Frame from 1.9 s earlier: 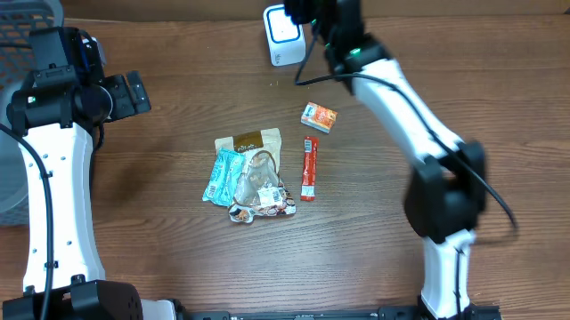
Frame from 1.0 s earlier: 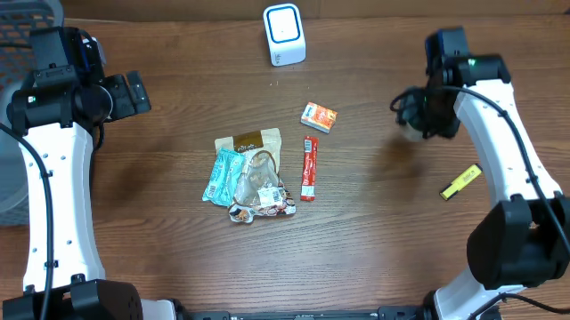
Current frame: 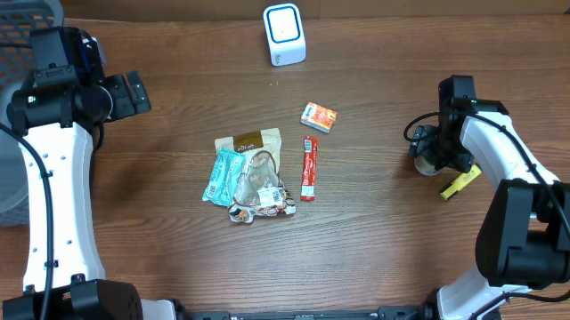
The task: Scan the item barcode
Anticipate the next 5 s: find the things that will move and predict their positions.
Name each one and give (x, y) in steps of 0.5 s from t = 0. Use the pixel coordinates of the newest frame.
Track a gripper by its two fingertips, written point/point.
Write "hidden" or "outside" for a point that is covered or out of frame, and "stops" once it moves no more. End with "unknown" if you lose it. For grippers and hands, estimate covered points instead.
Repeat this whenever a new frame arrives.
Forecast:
small orange packet: (319, 117) (319, 117) (319, 117) (319, 117) (319, 117) (322, 125) (331, 148) (333, 151) (334, 151) stops
red stick sachet: (309, 169) (309, 169) (309, 169) (309, 169) (309, 169) (308, 172) (306, 180) stops
robot's right gripper: (417, 154)/(451, 164) (422, 134)/(457, 144) (377, 85)/(405, 91) (318, 103)/(342, 100) (321, 113)/(344, 109) (323, 126)/(344, 123) (332, 152)/(356, 150) (326, 144)/(330, 144) (310, 158)/(314, 158) (316, 144)/(324, 143) (319, 129)/(329, 128)

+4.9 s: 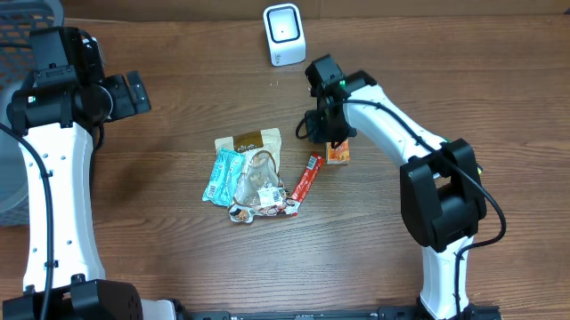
robot's right gripper: (318, 137)/(326, 137) (343, 134)/(356, 134) (328, 149)/(342, 148) (332, 149)/(347, 147) (333, 147)/(345, 146) (333, 152)/(346, 150) (334, 152)/(346, 151) (332, 154)/(346, 154) (330, 145)/(350, 145) (329, 136)/(345, 136) (328, 143)/(340, 143)

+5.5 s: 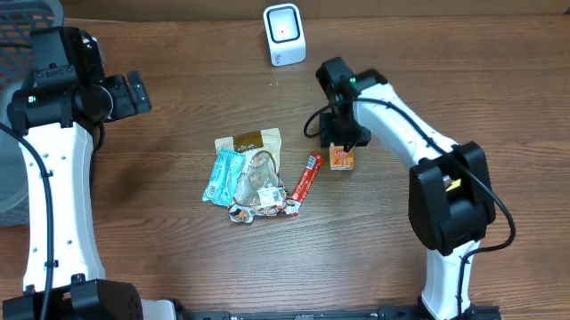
robot's right gripper: (329, 144)/(350, 142) (335, 160)/(356, 160) (333, 164)/(353, 164) (337, 151)/(363, 151) (349, 157)/(366, 158) (355, 149)/(367, 151) (346, 157)/(356, 159) (346, 155)/(356, 157) (349, 154)/(359, 156) (349, 158)/(359, 160) (355, 157)/(355, 157)

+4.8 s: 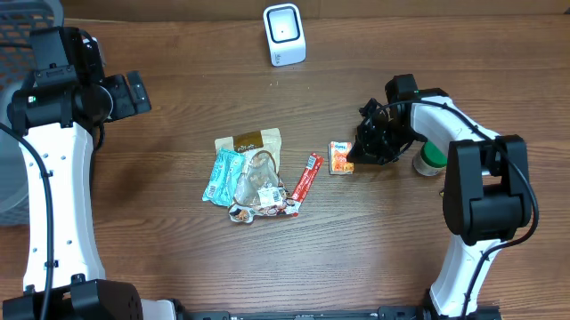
small orange packet: (341, 158) (356, 153) (360, 150) hidden hidden (367, 170) (368, 168) (370, 165) (371, 164) (368, 164) (366, 164)
robot's right gripper: (350, 160)/(350, 160) (374, 143)/(374, 143) (361, 147)/(361, 147) (378, 156)/(378, 156) (379, 161)/(379, 161) (375, 163)/(379, 162) (366, 162)/(378, 159) (361, 156)/(387, 154) (360, 158)/(382, 158) (361, 162)/(377, 162) (362, 160)/(375, 161)

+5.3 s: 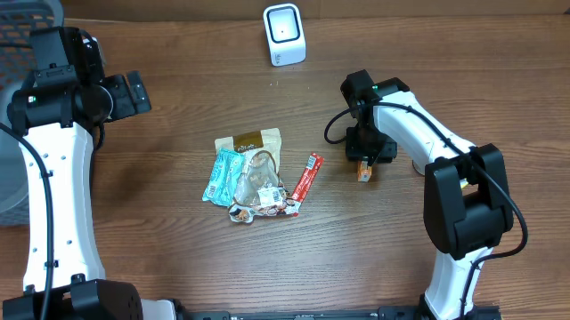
robot's right gripper: (359, 161)/(378, 161) (358, 170)/(375, 171) (354, 165)/(372, 166) (354, 160)/(374, 161) (350, 123)/(393, 127) (354, 121)/(398, 126) (354, 121)/(398, 126) (354, 121)/(398, 126) (354, 121)/(398, 126) (352, 116)/(396, 122) (380, 139)/(380, 139)

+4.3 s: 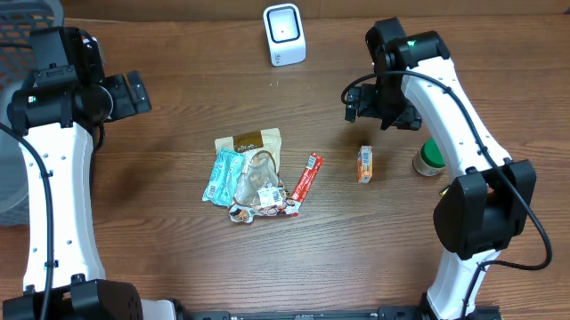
small orange packet: (364, 164) (364, 164) (364, 164) (364, 164) (348, 166) (345, 166) (345, 166) (345, 165) (345, 161) hidden hidden
robot's right gripper: (354, 121)/(398, 126) (368, 122)/(377, 123) (385, 154)/(385, 154) (376, 161)/(376, 161) (348, 157)/(354, 158) (361, 160)/(372, 162) (351, 161)/(361, 164) (350, 165)/(355, 166) (353, 147)/(353, 147) (370, 61)/(370, 61) outside

